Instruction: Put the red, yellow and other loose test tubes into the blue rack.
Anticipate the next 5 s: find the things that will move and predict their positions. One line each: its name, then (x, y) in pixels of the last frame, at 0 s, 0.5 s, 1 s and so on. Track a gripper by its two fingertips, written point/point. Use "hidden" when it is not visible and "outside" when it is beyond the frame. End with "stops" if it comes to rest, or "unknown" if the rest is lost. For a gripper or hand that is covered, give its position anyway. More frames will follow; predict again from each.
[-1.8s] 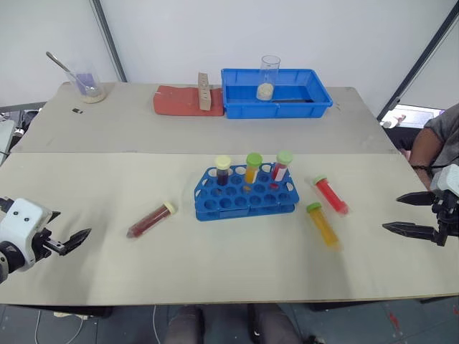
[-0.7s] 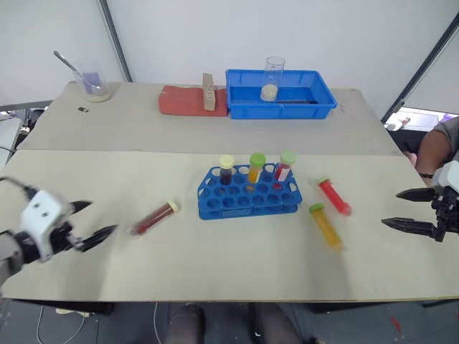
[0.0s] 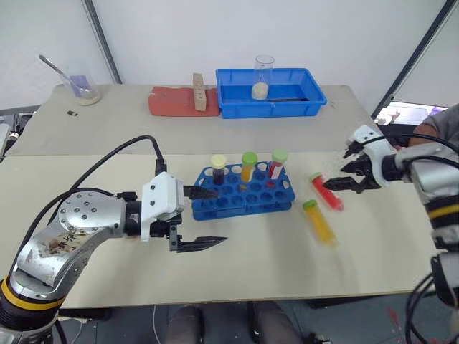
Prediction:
red test tube with green cap: (331, 195) (337, 179) (344, 164) (344, 163) (315, 169) (287, 176) (281, 175) (275, 173) stops
left gripper: (227, 239)/(219, 195) (227, 234)/(218, 192) (227, 229)/(217, 189) (223, 224)/(212, 186) (224, 229)/(215, 188) (225, 233)/(218, 191) (227, 233)/(218, 191) (228, 231)/(219, 190) (228, 230)/(220, 190) (229, 229)/(220, 188) (230, 227)/(221, 187)
right gripper: (323, 185)/(340, 170) (328, 173)/(342, 161) (332, 161)/(345, 152) (333, 163)/(344, 155) (304, 169)/(317, 162) (276, 176)/(290, 168) (270, 173)/(285, 166) (264, 171)/(279, 165) stops

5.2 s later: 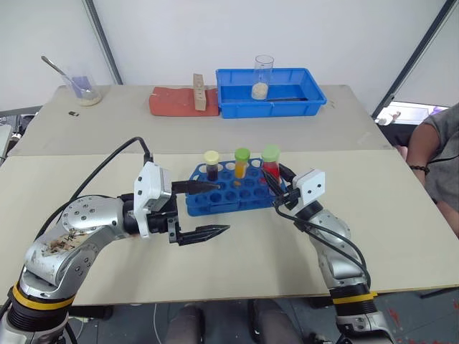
red test tube with green cap: (272, 172) (270, 171) (278, 172) (278, 186) stops
yellow test tube with green cap: hidden hidden hidden hidden (320, 222) (320, 222) (322, 221) (314, 215) (285, 203) (253, 184) (248, 180)
left gripper: (230, 226)/(221, 186) (228, 231)/(219, 191) (229, 232)/(221, 192) (231, 231)/(222, 191) (224, 241)/(218, 201) (228, 260)/(227, 218) (236, 262)/(235, 219) (227, 256)/(223, 216) (203, 238)/(194, 201) (196, 227)/(185, 191) (200, 226)/(190, 189)
right gripper: (262, 169)/(277, 163) (259, 167)/(275, 163) (268, 168)/(285, 167) (263, 180)/(292, 171) (297, 206)/(321, 189) (310, 215)/(334, 199) (308, 222)/(328, 209) (302, 214)/(314, 204) (275, 203)/(288, 193) (241, 183)/(257, 175) (237, 176)/(253, 170)

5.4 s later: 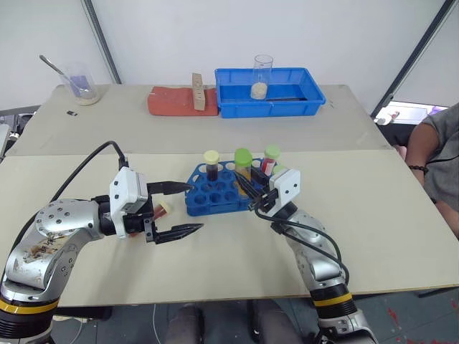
yellow test tube with green cap: (244, 177) (246, 187) (246, 190) (251, 191) stops
brown test tube with cream cap: (148, 220) (148, 220) (148, 220) (151, 219) (152, 219) (152, 219) (152, 219) (151, 216) (183, 178) (209, 171) (225, 176)
left gripper: (204, 224)/(194, 187) (206, 223)/(195, 187) (186, 223)/(173, 190) (165, 214)/(151, 185) (166, 215)/(153, 192) (163, 219)/(150, 197) (164, 226)/(153, 205) (160, 219)/(153, 210) (192, 180)/(188, 171) (220, 171)/(210, 162) (235, 176)/(223, 168)
right gripper: (233, 171)/(250, 166) (232, 183)/(254, 174) (246, 226)/(264, 202) (248, 239)/(255, 202) (245, 252)/(245, 210) (244, 255)/(245, 213) (239, 256)/(241, 214) (239, 252)/(242, 209) (257, 249)/(264, 210) (260, 239)/(272, 203) (261, 241)/(273, 205)

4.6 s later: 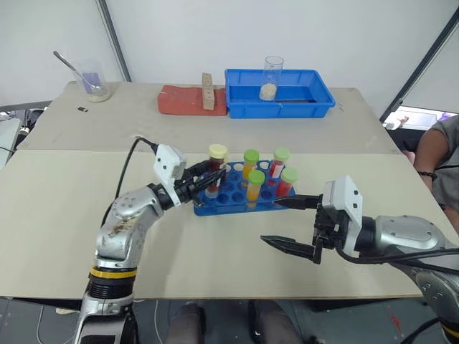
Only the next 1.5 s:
brown test tube with cream cap: (214, 171) (227, 178) (225, 183) (222, 189)
left gripper: (226, 171)/(214, 162) (237, 178)/(225, 170) (235, 186)/(220, 172) (230, 196)/(212, 175)

